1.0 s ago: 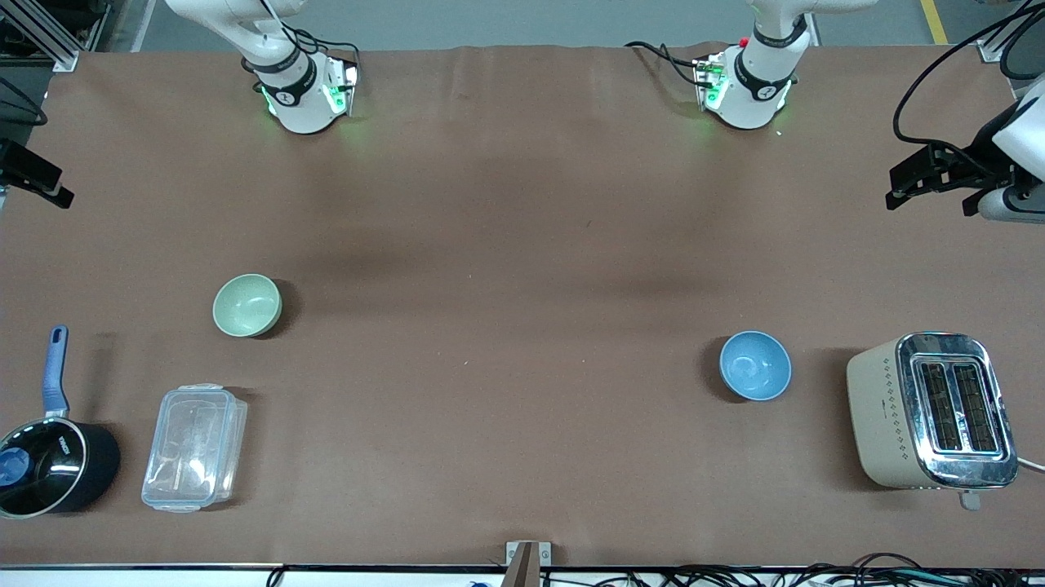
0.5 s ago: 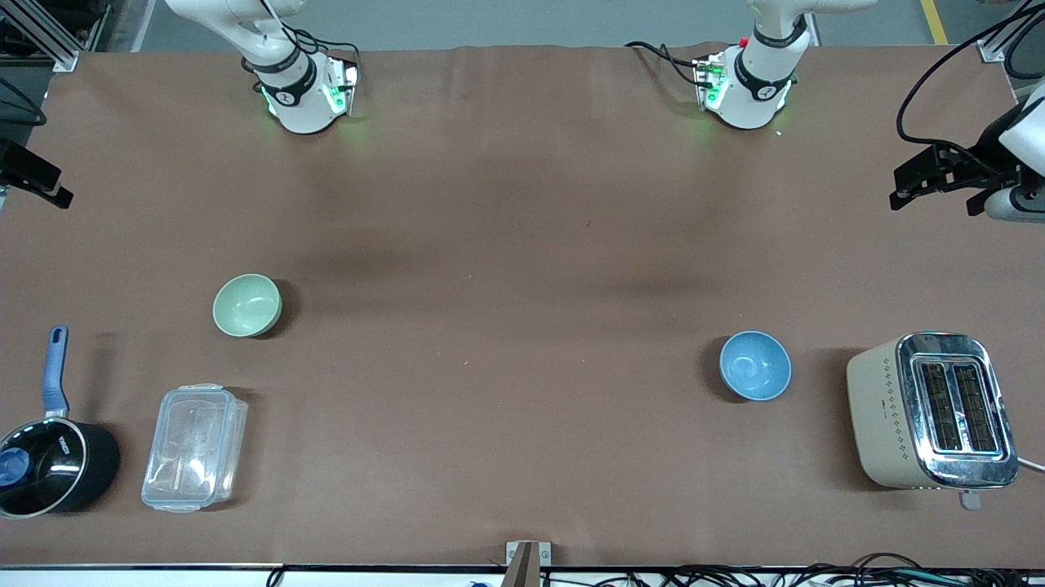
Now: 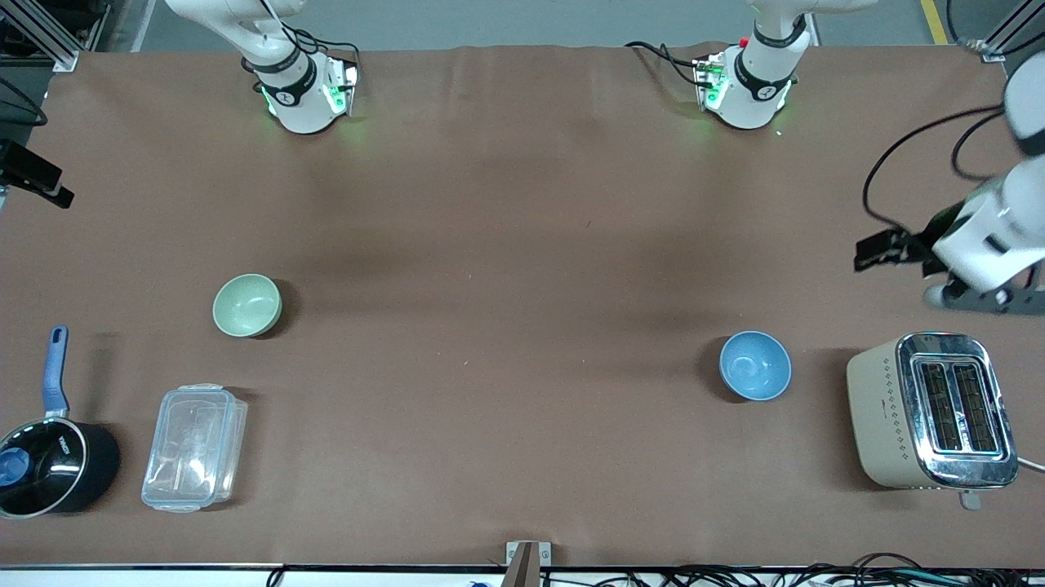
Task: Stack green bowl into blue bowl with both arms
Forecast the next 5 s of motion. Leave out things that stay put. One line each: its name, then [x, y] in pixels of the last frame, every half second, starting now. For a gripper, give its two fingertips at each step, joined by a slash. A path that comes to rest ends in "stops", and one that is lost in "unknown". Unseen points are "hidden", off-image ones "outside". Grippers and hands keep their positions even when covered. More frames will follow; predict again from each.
green bowl: [247, 305] [247, 305] [247, 305] [247, 305] [247, 305] [247, 305] [246, 301] [227, 290] [285, 288] [421, 295] [511, 293]
blue bowl: [754, 365] [754, 365] [754, 365] [754, 365] [745, 367] [652, 353] [531, 301] [519, 298] stops
robot's left gripper: [858, 268]/[920, 273] [812, 326]/[866, 330] [778, 353]/[825, 357] [774, 365]/[803, 367] [779, 371]/[781, 371] [687, 357]/[690, 357] [560, 300]/[562, 300] [543, 300]/[553, 300] [573, 340]/[619, 339] [729, 345]/[789, 341] [830, 313]/[896, 309]
robot's right gripper: outside/[68, 202] [55, 214]/[117, 219] [150, 268]/[199, 271] [196, 289]/[238, 292] [203, 296]/[238, 299] [214, 298]/[235, 301] [223, 301]/[227, 301] [190, 286]/[193, 286] [256, 283]/[259, 284] [398, 286]/[401, 287] [480, 281]/[482, 283]

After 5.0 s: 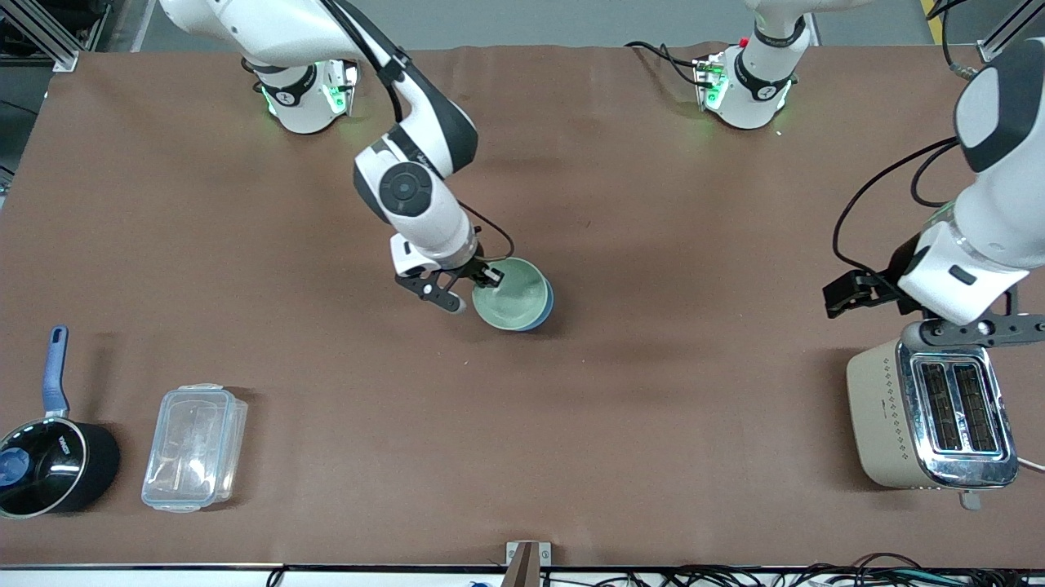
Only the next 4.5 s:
robot's left gripper: [830, 313]/[896, 309] [859, 303]/[925, 297] [860, 298]/[927, 292] [873, 291]/[943, 293] [877, 274]/[948, 276] [886, 244]/[960, 245] [883, 202]/[952, 205] [860, 189]/[929, 194] stops
robot's right gripper: [480, 281]/[482, 283] [498, 273]/[500, 275] [495, 278]/[497, 279] [495, 279]/[498, 281] [485, 278]/[502, 287] [388, 275]/[433, 295] [190, 263]/[248, 278] [41, 203]/[107, 219] [4, 191]/[75, 200] [4, 192]/[75, 200]

